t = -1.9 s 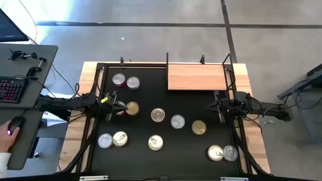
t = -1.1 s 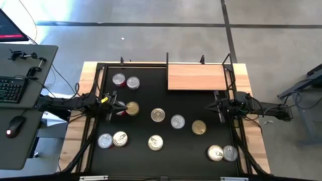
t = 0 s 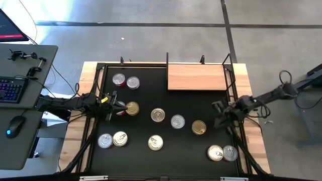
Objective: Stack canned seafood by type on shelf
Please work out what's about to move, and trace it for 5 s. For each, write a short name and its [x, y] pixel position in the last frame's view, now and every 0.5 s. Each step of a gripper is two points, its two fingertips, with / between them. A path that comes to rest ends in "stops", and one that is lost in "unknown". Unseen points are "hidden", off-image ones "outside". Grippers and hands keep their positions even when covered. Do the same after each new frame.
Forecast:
right gripper: [212, 123]/[213, 126] [216, 119]/[218, 122] [186, 109]/[186, 111] [174, 117]/[174, 125] [179, 118]/[178, 126] [178, 117]/[180, 127] [176, 116]/[181, 128] stops

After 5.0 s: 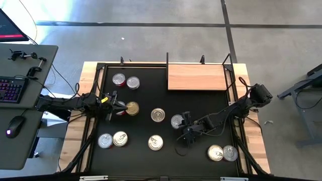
silver can: [178, 122] [176, 119] [176, 114] [181, 94] [179, 74] [178, 73] stops
purple can with pale gold lid: [158, 115] [158, 115] [158, 115] [158, 115] [158, 115] [158, 115] [158, 115] [158, 115] [158, 115] [162, 107] [175, 105]
right gripper: [175, 115]/[180, 128] [174, 112]/[178, 126] [175, 107]/[178, 121] [180, 87]/[180, 101] [180, 68]/[176, 81] [181, 71]/[178, 84] [182, 74]/[179, 86] [177, 107]/[179, 119] [157, 109]/[161, 122] [160, 100]/[164, 114] [173, 99]/[177, 112]

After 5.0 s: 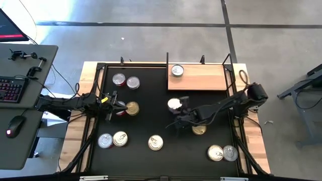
purple can with pale gold lid: [175, 105] [186, 104] [186, 104] [184, 103] [182, 102] [182, 102] [182, 102] [176, 104] [166, 106] [161, 107] [160, 108]
left gripper: [127, 109]/[127, 107] [127, 109]/[127, 107] [127, 109]/[127, 107] [127, 109]/[127, 107] [127, 109]/[127, 107] [128, 107]/[128, 106] [128, 106]/[128, 104] [129, 104]/[129, 103] [135, 105]/[135, 104] [143, 110]/[143, 102] [154, 114]/[155, 100]
right gripper: [173, 99]/[177, 112] [184, 98]/[186, 111] [184, 98]/[186, 111] [183, 97]/[185, 110] [182, 96]/[184, 110] [184, 96]/[186, 110] [186, 97]/[188, 111] [178, 98]/[180, 111] [167, 99]/[169, 113] [162, 100]/[164, 114] [161, 101]/[163, 115]

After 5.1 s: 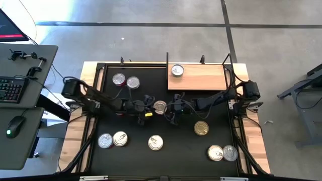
purple can with pale gold lid: [160, 108] [161, 107] [164, 109] [165, 110] [165, 110] [175, 101] [187, 90] [200, 79] [201, 74] [196, 73] [194, 73]
left gripper: [157, 115]/[157, 100] [161, 114]/[161, 100] [163, 117]/[165, 102] [164, 117]/[167, 103] [163, 118]/[167, 103] [160, 117]/[164, 102] [157, 115]/[159, 102] [154, 113]/[155, 101] [153, 113]/[154, 101] [153, 113]/[154, 101] [151, 115]/[152, 103]
right gripper: [161, 101]/[163, 115] [168, 106]/[170, 119] [171, 110]/[172, 120] [168, 107]/[170, 119] [164, 105]/[167, 118] [174, 95]/[175, 108] [188, 84]/[186, 97] [201, 72]/[198, 85] [203, 68]/[198, 81] [200, 67]/[194, 80] [192, 78]/[187, 88]

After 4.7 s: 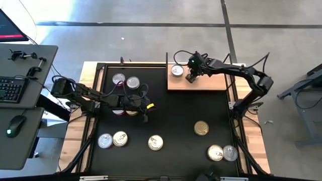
red can with silver lid: [119, 80] [119, 80] [119, 80] [119, 80] [119, 80] [119, 80] [119, 80] [119, 80] [119, 80] [119, 80] [120, 89]
left gripper: [153, 113]/[154, 101] [149, 116]/[151, 105] [144, 120]/[147, 108] [140, 122]/[144, 111] [144, 120]/[147, 112] [159, 125]/[160, 123] [152, 131]/[154, 125] [143, 117]/[147, 108] [132, 96]/[134, 85] [122, 87]/[123, 74] [120, 96]/[123, 82]
right gripper: [198, 67]/[191, 79] [188, 85]/[184, 94] [178, 104]/[176, 108] [170, 118]/[170, 120] [173, 118]/[173, 121] [187, 119]/[188, 131] [187, 127]/[188, 137] [183, 129]/[183, 137] stops

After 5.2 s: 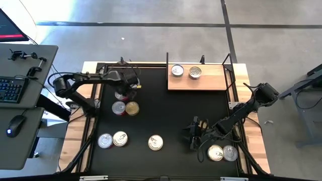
red can with silver lid: [121, 95] [147, 104] [163, 114] [167, 118] [168, 119] [170, 119] [173, 121] [184, 111] [197, 97] [206, 87] [206, 81]
left gripper: [121, 102]/[124, 88] [146, 111]/[150, 97] [161, 121]/[166, 107] [167, 126]/[171, 112] [169, 126]/[173, 112] [170, 126]/[174, 113] [173, 128]/[176, 114] [172, 130]/[175, 116] [169, 131]/[173, 117] [167, 132]/[172, 119] [167, 134]/[171, 122]
right gripper: [182, 129]/[183, 137] [182, 129]/[183, 137] [181, 129]/[183, 137] [181, 129]/[183, 138] [182, 131]/[185, 141] [182, 127]/[186, 138] [176, 118]/[179, 131] [184, 105]/[187, 118] [197, 91]/[198, 104] [205, 80]/[205, 93] [207, 74]/[205, 87]

